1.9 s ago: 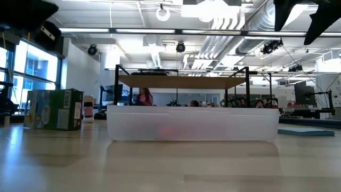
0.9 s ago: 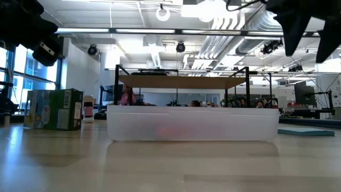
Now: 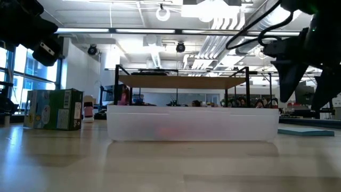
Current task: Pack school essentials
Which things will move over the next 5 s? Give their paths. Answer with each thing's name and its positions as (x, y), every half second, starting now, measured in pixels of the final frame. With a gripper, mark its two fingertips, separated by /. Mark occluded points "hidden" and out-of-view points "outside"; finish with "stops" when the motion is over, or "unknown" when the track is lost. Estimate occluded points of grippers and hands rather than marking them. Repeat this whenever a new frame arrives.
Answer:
flat teal box: (302, 132) (302, 132) (302, 132) (302, 132) (302, 131) (286, 111) (270, 91) (226, 73) (214, 77) (212, 98) (211, 123)
robot's right gripper: (283, 102)/(314, 110) (277, 105)/(304, 112) (278, 121)/(306, 125) (279, 128)/(308, 130) (287, 138)/(315, 137) (290, 132)/(314, 130) (265, 102)/(282, 102) (220, 71)/(225, 81) (212, 75)/(200, 85) (225, 87)/(205, 96) (220, 85)/(203, 96)

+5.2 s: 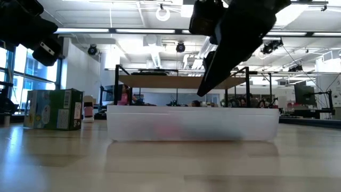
robot's left gripper: (54, 20)/(54, 19) (54, 20)/(54, 19) (54, 20)/(54, 19) (55, 17)/(54, 17) (63, 26)/(58, 19) (77, 40)/(69, 21) (81, 15)/outside outside (85, 21)/(78, 7) (73, 52)/(61, 40) (73, 74)/(59, 66)
robot's right gripper: (209, 83)/(201, 95) (171, 52)/(184, 72) (155, 18)/(174, 40) (160, 1)/(180, 20) outside/(182, 17) outside/(203, 6) outside outside outside/(239, 3) stops

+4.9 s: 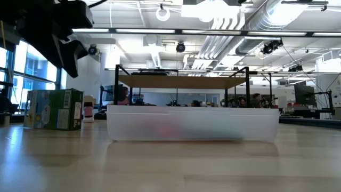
green and yellow marker box: (53, 109) (53, 109) (53, 108) (57, 104) (60, 100) (121, 47) (142, 14) (148, 1) stops
robot's left gripper: (75, 70)/(61, 61) (65, 91)/(49, 87) (55, 99)/(40, 98) (50, 99)/(42, 98) (59, 91)/(53, 90) (121, 40)/(119, 41) (137, 6)/(138, 10) outside outside outside outside
robot's right gripper: outside/(239, 4) outside/(239, 4) outside/(239, 4) outside/(238, 5) outside/(238, 3) outside/(231, 6) outside outside outside outside outside

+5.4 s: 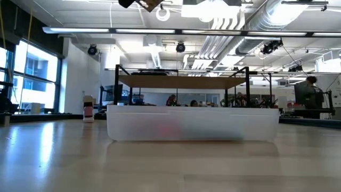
green and yellow marker box: (150, 0) (150, 0) (152, 0) (157, 0) hidden (214, 0) (229, 5) (216, 10) (202, 33) (195, 62) (197, 79)
robot's right gripper: outside outside outside outside outside outside (229, 2)/(232, 8) (221, 2)/(223, 10) (208, 31)/(211, 39) (201, 53)/(205, 62) (204, 69)/(209, 77)

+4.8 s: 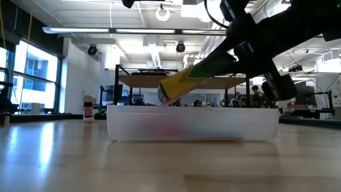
green and yellow marker box: (196, 77) (198, 82) (201, 87) (202, 89) (207, 96) (210, 109) (212, 117) stops
robot's left gripper: outside outside outside outside outside outside (157, 5)/outside (137, 21)/(136, 8) (109, 40)/(111, 21) (94, 70)/(103, 49) (78, 98)/(89, 79)
robot's right gripper: (203, 65)/(207, 73) (203, 66)/(210, 81) (202, 61)/(216, 87) (205, 62)/(218, 85) (208, 75)/(225, 95) (220, 76)/(237, 89) (233, 69)/(248, 75) (243, 53)/(254, 56) (232, 55)/(240, 59) (220, 66)/(225, 72) (222, 79)/(224, 84)

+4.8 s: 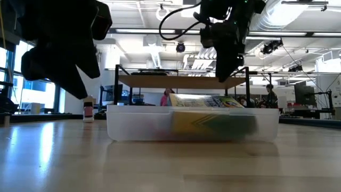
green and yellow marker box: (212, 117) (212, 117) (212, 117) (212, 117) (212, 117) (212, 117) (212, 117) (213, 117) (230, 118) (255, 118) (260, 118)
translucent plastic case with orange lid: (193, 123) (193, 123) (193, 123) (193, 123) (193, 123) (193, 123) (192, 123) (193, 123) (206, 124) (224, 124) (226, 125)
robot's left gripper: (86, 86)/(97, 66) (72, 123)/(85, 106) (87, 128)/(103, 113) (91, 129)/(107, 116) (86, 130)/(99, 122) (84, 131)/(96, 124) (87, 131)/(98, 125) (93, 131)/(107, 124) (67, 132)/(78, 113) (124, 111)/(144, 81) (94, 131)/(106, 121)
robot's right gripper: (218, 77)/(221, 82) (221, 79)/(223, 84) (207, 92)/(212, 96) (212, 92)/(217, 97) (215, 94)/(223, 98) (213, 112)/(223, 114) (213, 117)/(218, 118) (215, 117)/(219, 118) (217, 117)/(218, 117) (215, 116)/(216, 116) (213, 113)/(213, 113)

